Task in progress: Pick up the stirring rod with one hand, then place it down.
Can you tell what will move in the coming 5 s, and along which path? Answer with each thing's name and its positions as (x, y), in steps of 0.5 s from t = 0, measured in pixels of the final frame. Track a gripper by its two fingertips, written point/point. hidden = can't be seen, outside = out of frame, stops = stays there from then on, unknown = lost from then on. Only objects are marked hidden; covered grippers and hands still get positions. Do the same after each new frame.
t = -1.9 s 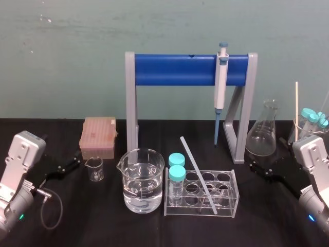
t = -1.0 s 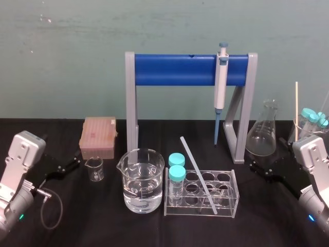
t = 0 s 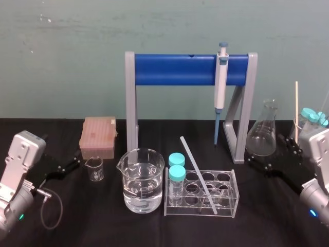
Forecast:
translucent white stirring rod: (199, 175) (199, 175) (199, 175) (199, 175) (199, 175) (199, 175) (199, 175) (202, 166) (210, 145) (228, 121) (243, 107)
robot's right gripper: (248, 150)/(276, 136) (208, 145)/(231, 130) (181, 156)/(201, 140) (168, 152)/(188, 136) (166, 154)/(186, 137) (169, 150)/(182, 140) (176, 146)/(179, 144) (178, 138)/(180, 137) (195, 117)/(197, 115) (224, 72)/(226, 71) (241, 69)/(243, 68)

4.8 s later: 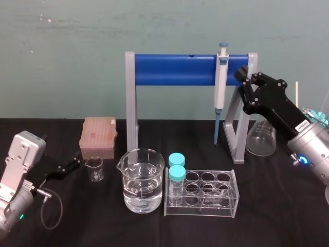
translucent white stirring rod: (243, 106) (245, 108) (244, 108) (243, 108) (243, 108) (242, 108) (242, 108) (233, 118) (218, 139) (213, 151) (209, 157)
robot's right gripper: (237, 69)/(239, 68) (240, 71)/(243, 70) (238, 72)/(240, 70) (237, 72)/(239, 70) (237, 72)/(239, 71) (236, 72)/(238, 71) (235, 72)/(238, 71) (230, 77)/(233, 75) (209, 108)/(210, 106) (202, 118)/(204, 116) (198, 125)/(200, 123)

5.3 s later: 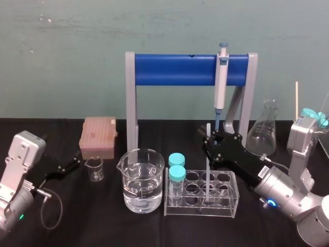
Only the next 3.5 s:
translucent white stirring rod: (208, 162) (207, 171) (204, 172) (202, 173) (199, 174) stops
robot's right gripper: (197, 130)/(199, 129) (194, 140)/(196, 138) (194, 142)/(195, 141) (191, 143)/(196, 138) (185, 146)/(200, 133) (191, 157)/(212, 141) (245, 150)/(273, 142) (253, 157)/(281, 150)

